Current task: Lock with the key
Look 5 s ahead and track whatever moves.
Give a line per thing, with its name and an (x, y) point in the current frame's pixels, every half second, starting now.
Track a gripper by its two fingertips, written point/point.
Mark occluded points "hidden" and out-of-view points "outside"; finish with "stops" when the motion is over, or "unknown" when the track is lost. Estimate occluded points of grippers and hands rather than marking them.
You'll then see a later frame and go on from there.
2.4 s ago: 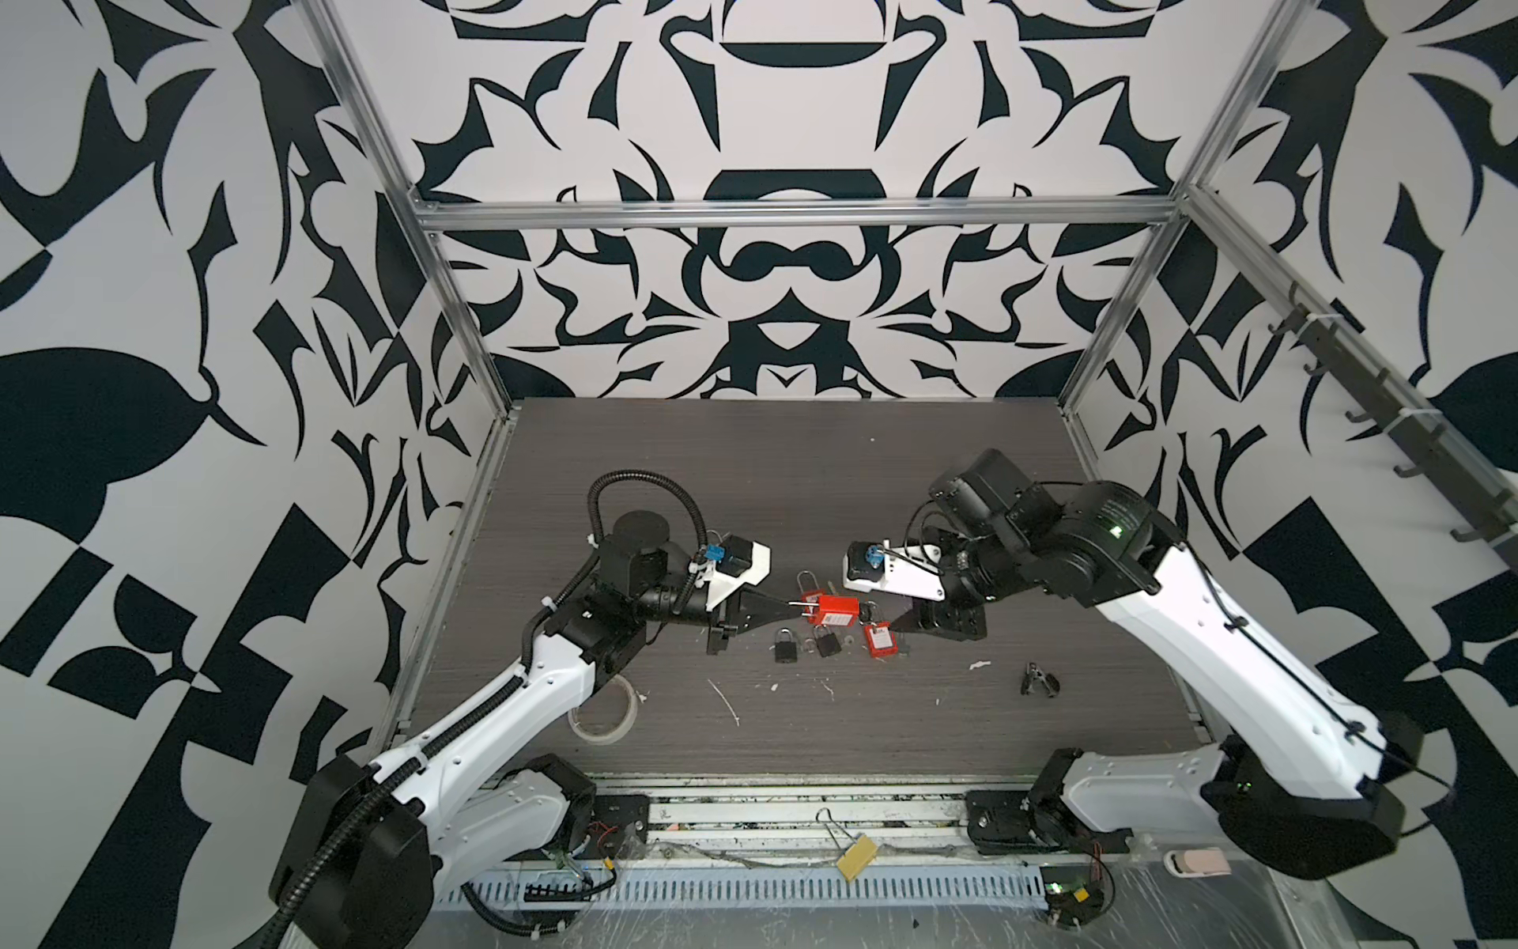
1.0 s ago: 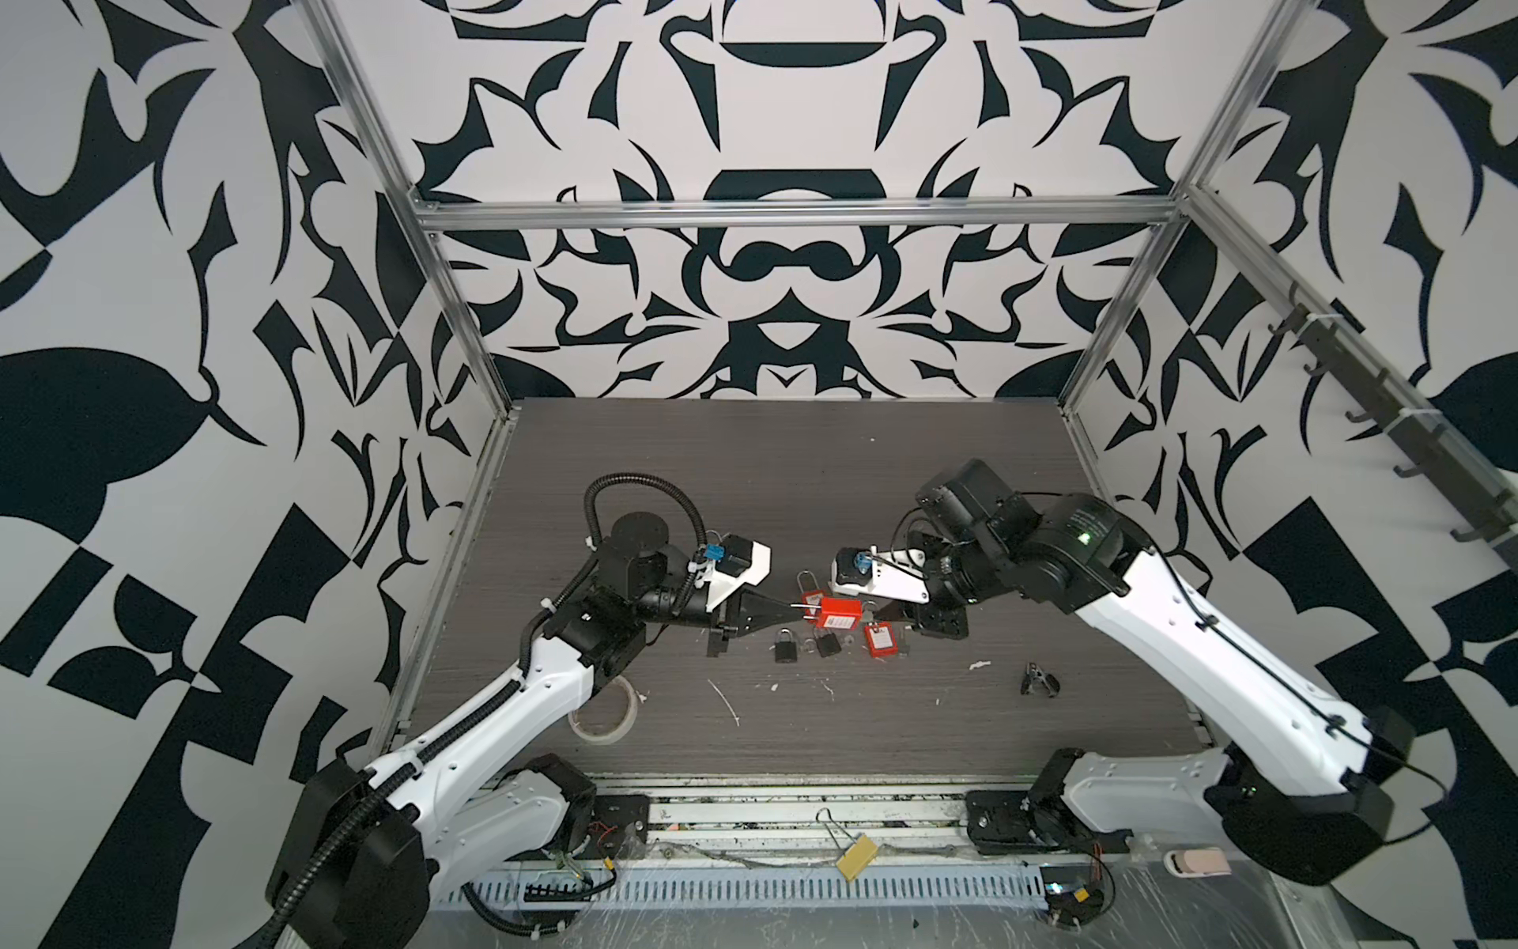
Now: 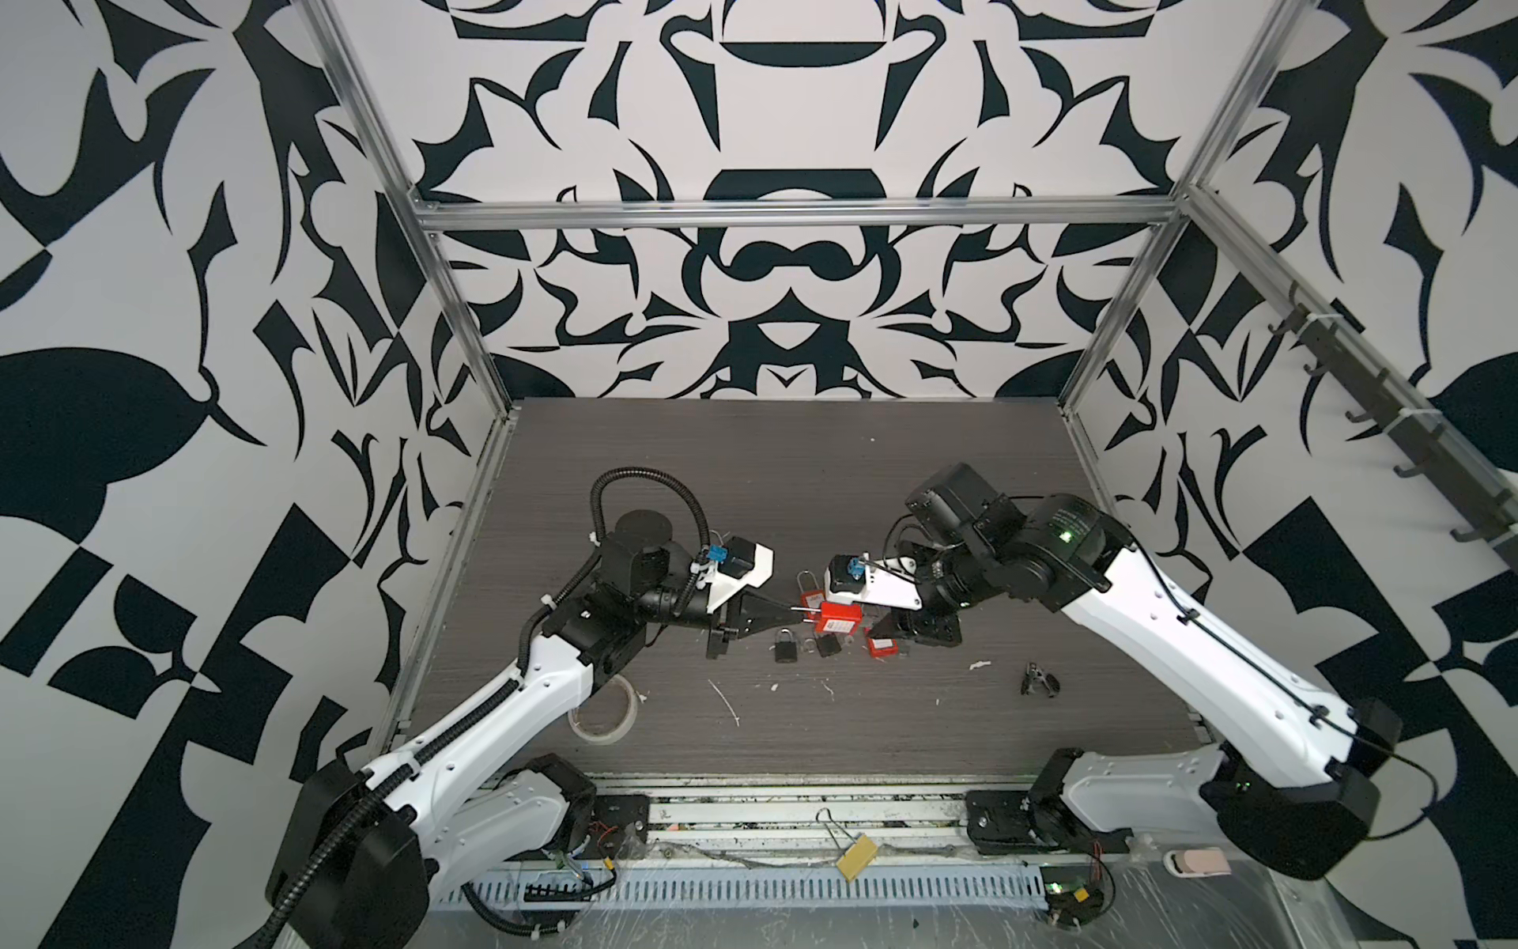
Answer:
robot's left gripper: (803, 614)/(803, 616) (804, 612)/(804, 615) (805, 613)/(805, 616) (807, 614)/(807, 617) (806, 619)/(806, 622) (809, 622)/(809, 624) (807, 625)/(807, 627) (809, 620)/(809, 622) (816, 606)/(815, 608) (811, 606)/(811, 609) (803, 580)/(803, 582)
robot's right gripper: (870, 636)/(867, 606) (864, 630)/(863, 616) (875, 632)/(873, 604) (870, 639)/(868, 621) (871, 643)/(869, 619) (870, 639)/(869, 630) (871, 638)/(871, 637) (876, 632)/(876, 631) (880, 619)/(880, 618) (874, 625)/(874, 625) (866, 597)/(866, 596)

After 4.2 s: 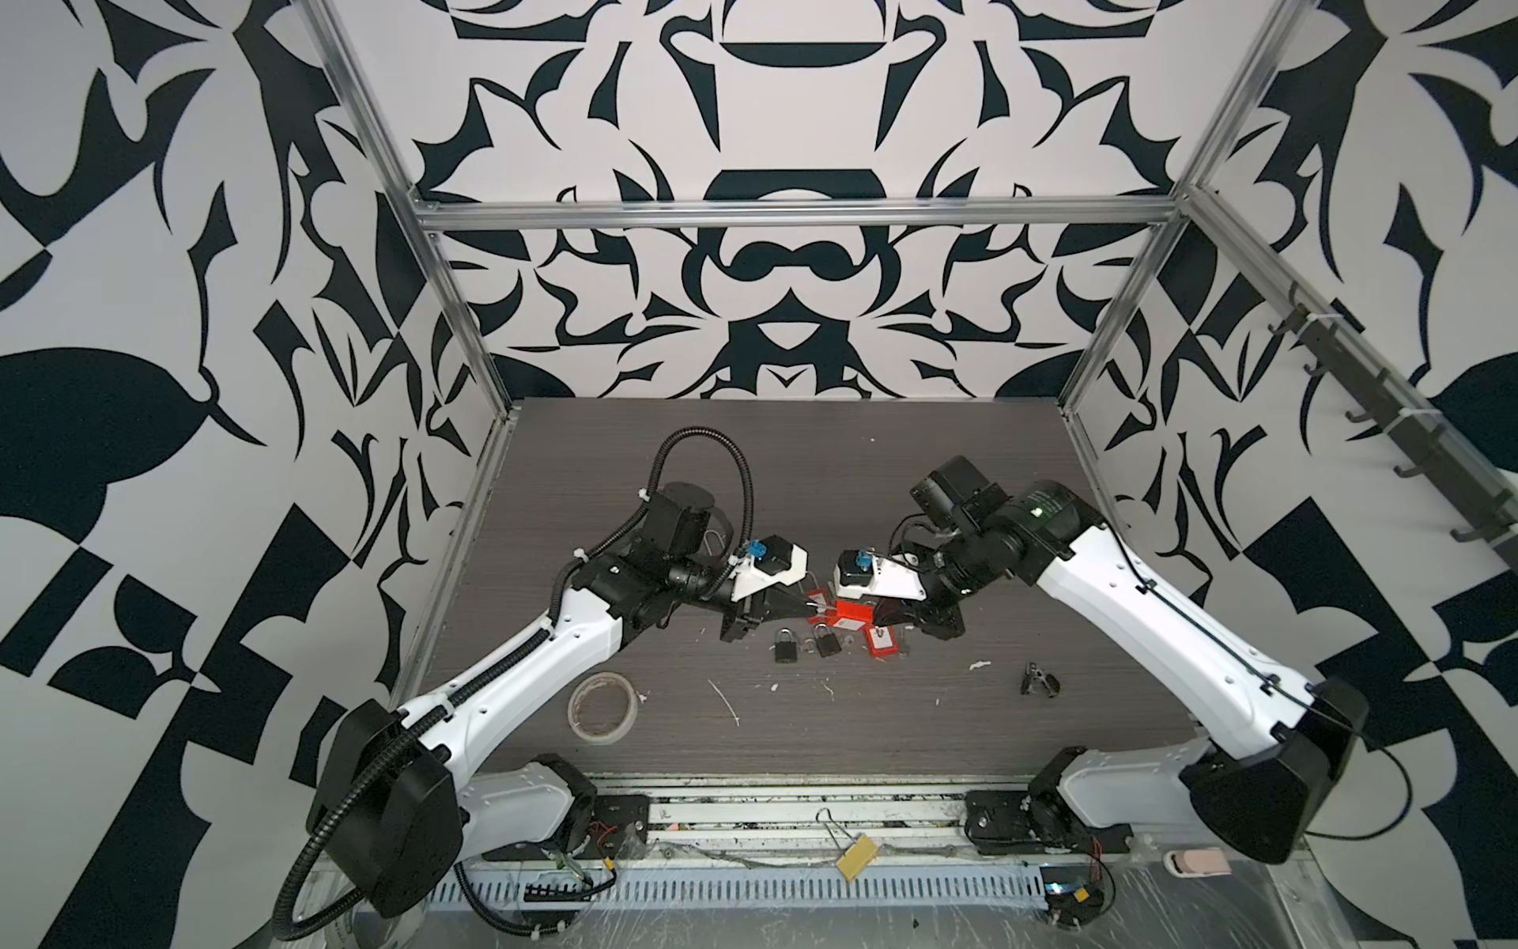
red padlock: (847, 614) (842, 600) stops
robot's left gripper: (814, 606)/(814, 609) (810, 603)/(809, 606) (805, 577)/(804, 579) (801, 581)/(801, 583) (795, 586)/(794, 589) (803, 578)/(803, 580) stops
robot's right gripper: (877, 623)/(877, 622) (873, 623)/(873, 622) (866, 593)/(866, 592) (863, 603)/(863, 603) (858, 610)/(858, 610) (872, 601)/(871, 593) (886, 612)/(886, 586) (860, 602)/(860, 590) (861, 592)/(861, 589) (861, 598)/(861, 596) (877, 611)/(877, 606)

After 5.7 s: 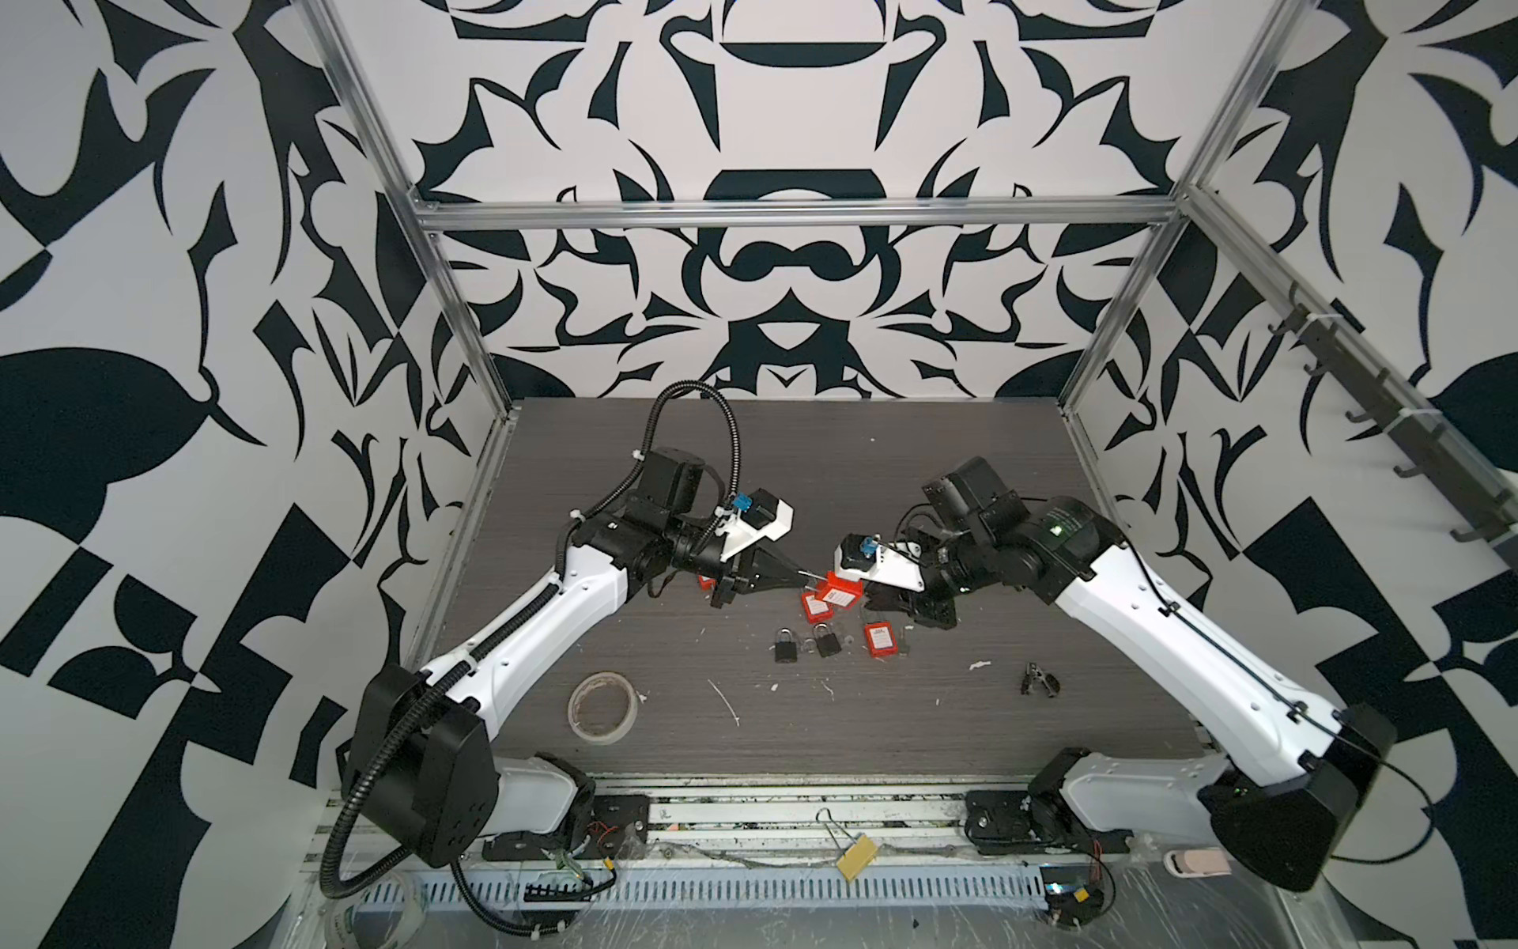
red padlock: (840, 591) (840, 591) (835, 598) (826, 593) (818, 587) (805, 588) (776, 607) stops
robot's left gripper: (805, 578)/(805, 580) (806, 579)/(806, 581) (799, 587)/(799, 590) (798, 589)/(797, 591) (796, 582)/(796, 584) (783, 571)/(783, 572) (763, 588)/(763, 589) (762, 595)/(762, 596) (766, 584)/(766, 586) (772, 555)/(778, 578) (710, 463)/(747, 499)
robot's right gripper: (868, 607)/(867, 594) (868, 601)/(868, 600) (867, 608)/(867, 607) (866, 607)/(866, 607) (898, 617)/(898, 617) (894, 617)/(894, 617) (888, 614)/(888, 614) (862, 626)/(862, 626) (844, 625)/(844, 625) (838, 622)/(838, 622) (817, 609)/(817, 609)

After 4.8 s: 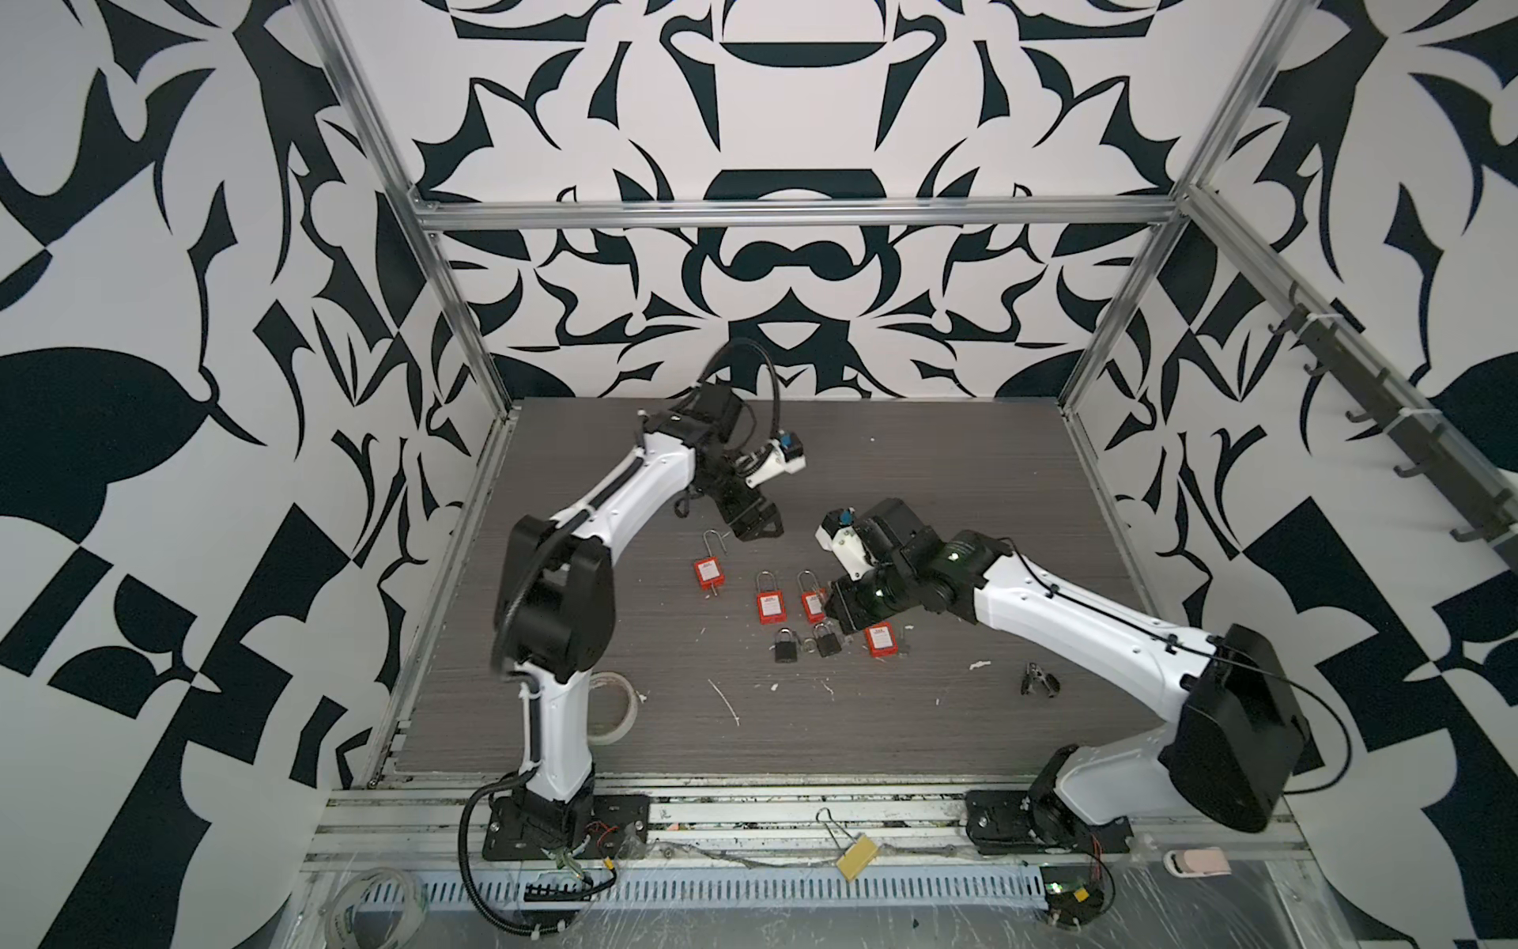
red padlock: (709, 572) (709, 572) (709, 572) (709, 572) (709, 572) (709, 572) hidden (747, 555) (779, 571) (822, 594) (840, 601)
robot's left gripper: (759, 496)/(779, 533) (674, 487)/(722, 510) (634, 507)/(691, 513) (607, 532)/(661, 518) (599, 539)/(651, 516) (598, 544)/(650, 521) (598, 549)/(650, 526) (626, 530)/(662, 523) (727, 536)/(744, 561) (774, 552)/(778, 582) (788, 566)/(789, 589)
robot's right gripper: (829, 611)/(829, 611) (802, 604)/(802, 604) (790, 607)/(798, 606) (751, 573)/(782, 563) (693, 563)/(730, 549) (699, 580)/(733, 565) (706, 581)/(727, 569) (725, 581)/(740, 566) (817, 584)/(826, 562) (842, 620)/(844, 593) (843, 625)/(844, 599)

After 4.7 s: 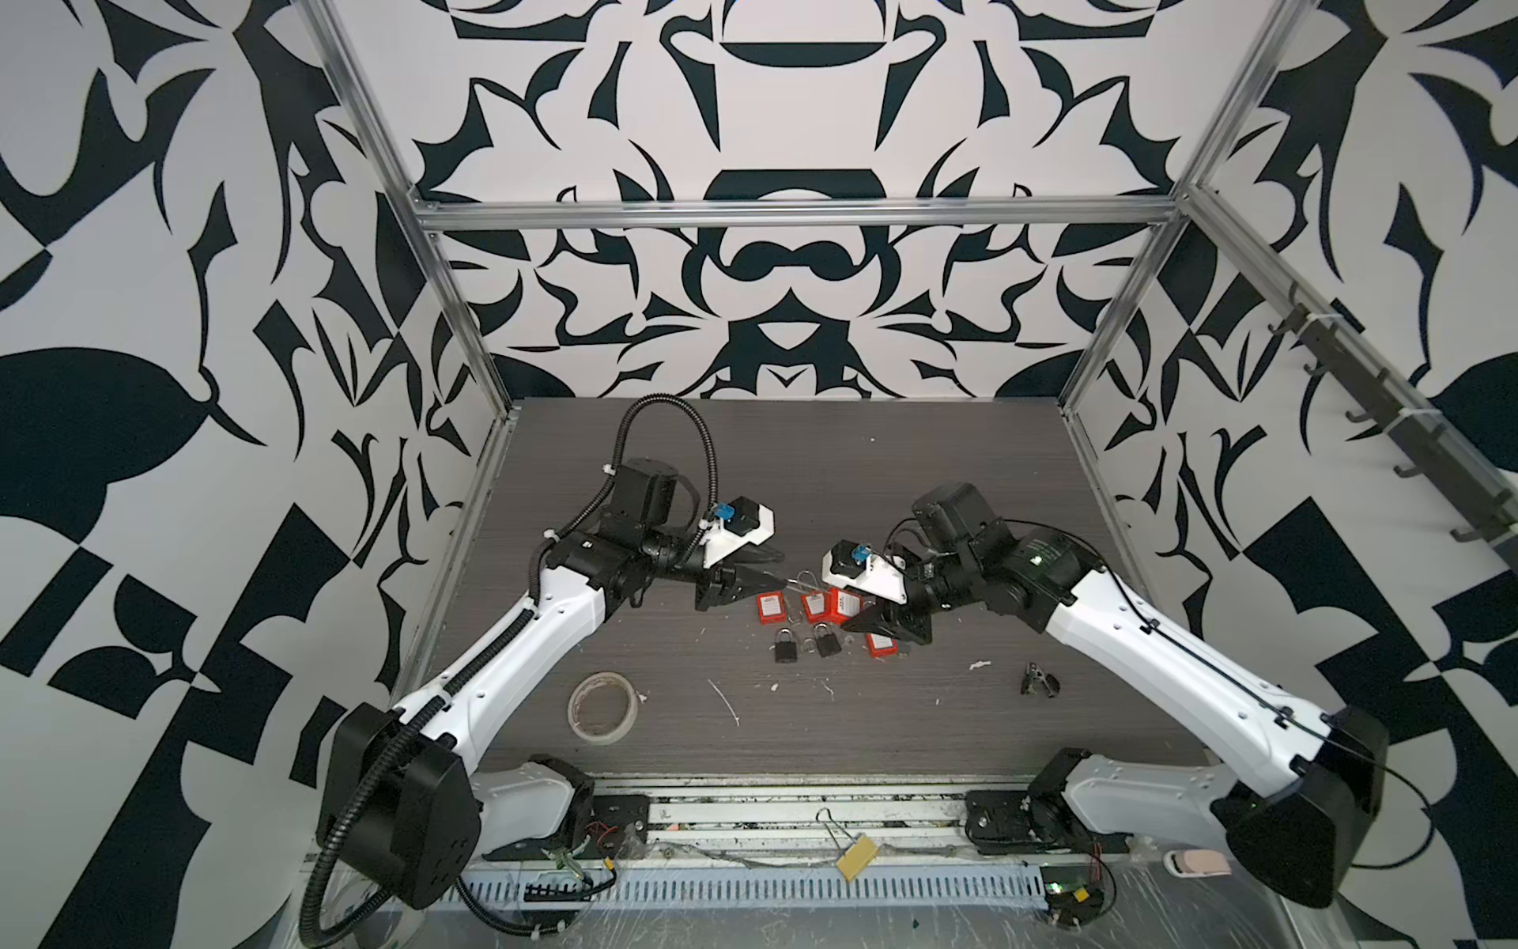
robot's left gripper: (783, 559)/(785, 584) (790, 572)/(790, 589) (798, 585)/(798, 587) (803, 584)/(802, 587) (810, 590)/(809, 592) (815, 591)/(814, 594) (834, 594)/(834, 596) (835, 585)/(835, 587) stops
robot's right gripper: (844, 625)/(844, 598) (842, 622)/(843, 595) (845, 617)/(847, 578) (852, 621)/(854, 574) (858, 619)/(860, 580) (856, 617)/(856, 604) (862, 613)/(861, 600) (857, 605)/(859, 579) (890, 607)/(893, 565) (890, 617)/(893, 588) (904, 616)/(910, 577)

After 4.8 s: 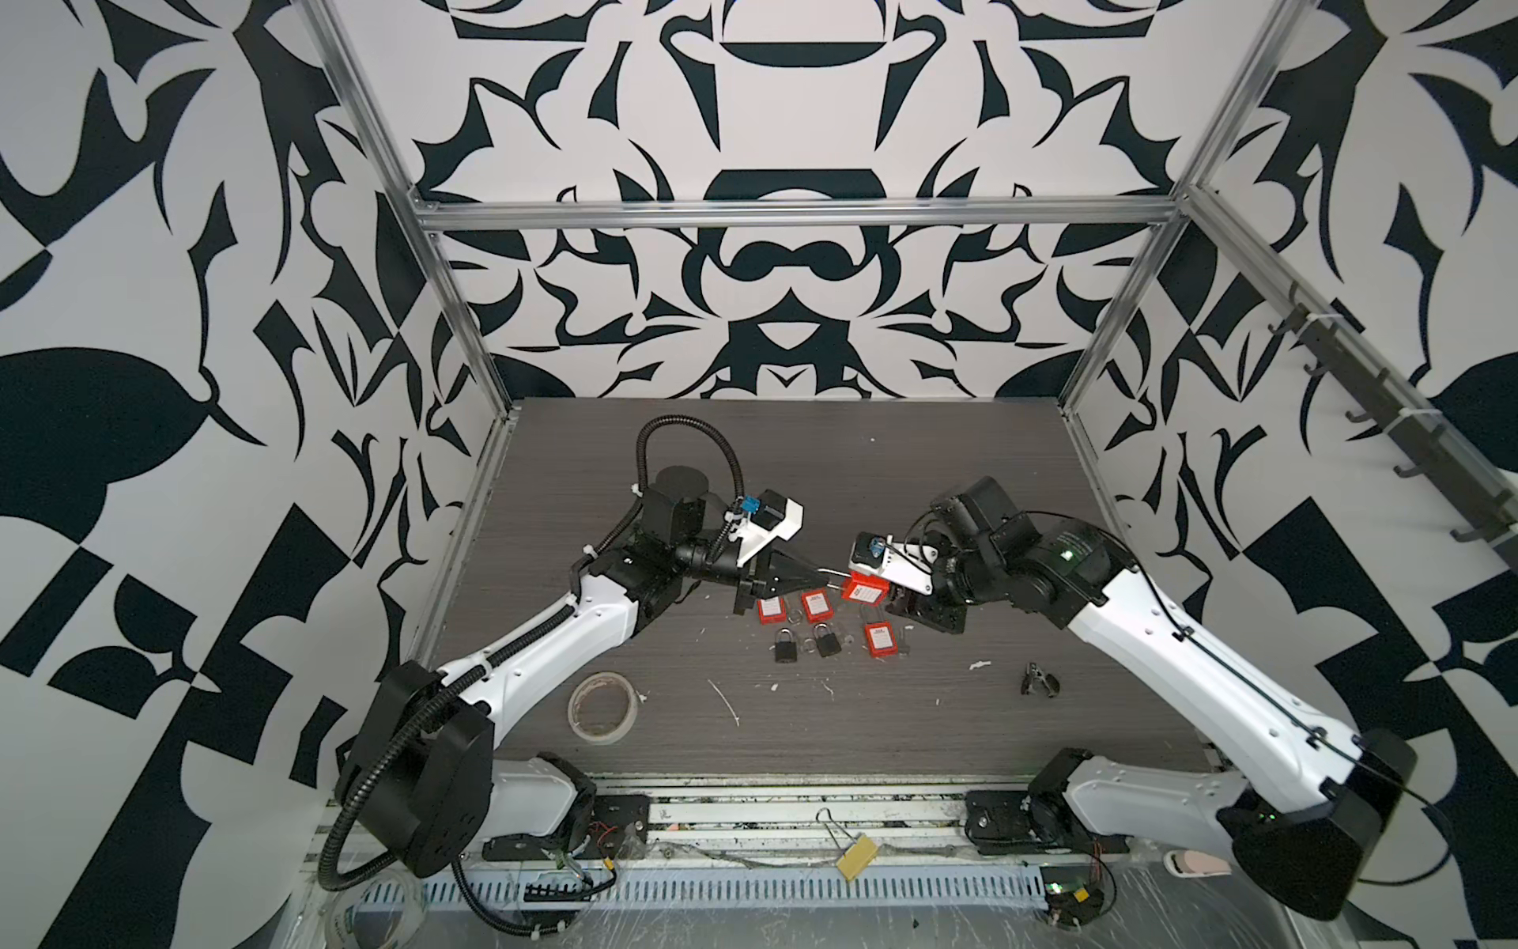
robot's left gripper: (828, 579)/(828, 581) (830, 580)/(829, 582) (833, 584)/(833, 587) (836, 580)/(836, 582) (842, 574)/(842, 576) (846, 576)/(846, 578) (848, 579)/(848, 581) (847, 585)/(847, 587) (847, 588)/(846, 591) (844, 580)/(844, 582) (852, 551)/(852, 553)
robot's right gripper: (889, 608)/(896, 573) (910, 620)/(915, 583) (895, 605)/(897, 582) (899, 610)/(904, 579) (900, 598)/(908, 567) (913, 612)/(916, 588) (904, 612)/(904, 610) (903, 627)/(903, 626) (903, 636)/(903, 635) (920, 629)/(920, 628) (943, 645)/(943, 644)

